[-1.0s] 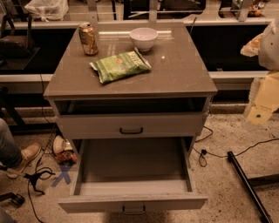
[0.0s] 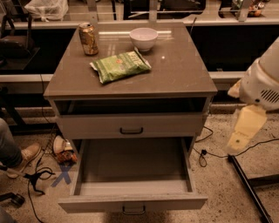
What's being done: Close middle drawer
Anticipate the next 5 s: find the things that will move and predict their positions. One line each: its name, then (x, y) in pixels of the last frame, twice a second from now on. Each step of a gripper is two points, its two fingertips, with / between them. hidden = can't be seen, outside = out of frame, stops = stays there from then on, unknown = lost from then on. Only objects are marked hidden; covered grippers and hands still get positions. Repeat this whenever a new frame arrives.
gray drawer with black handle: (133, 175) (133, 175) (133, 175) (133, 175) (133, 175) (133, 175) (133, 175) (133, 174) (133, 169) (133, 163) (133, 160)
robot gripper: (235, 153)/(226, 149) (219, 170)/(211, 167) (203, 188)/(197, 184) (194, 195)/(189, 191) (187, 199)/(183, 195) (184, 206)/(180, 201) (188, 215)/(184, 210) (188, 214)/(185, 209) (184, 205)/(180, 200) (175, 196)/(173, 191) (171, 192)/(169, 187)

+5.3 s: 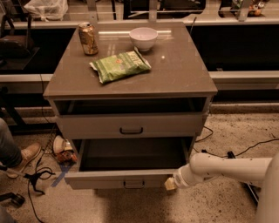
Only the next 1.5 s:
gray drawer with black handle: (133, 157) (133, 148) (133, 141) (133, 140)
robot gripper: (168, 189)/(166, 184) (160, 179)/(159, 174) (154, 169)/(153, 164) (155, 168)/(153, 164)

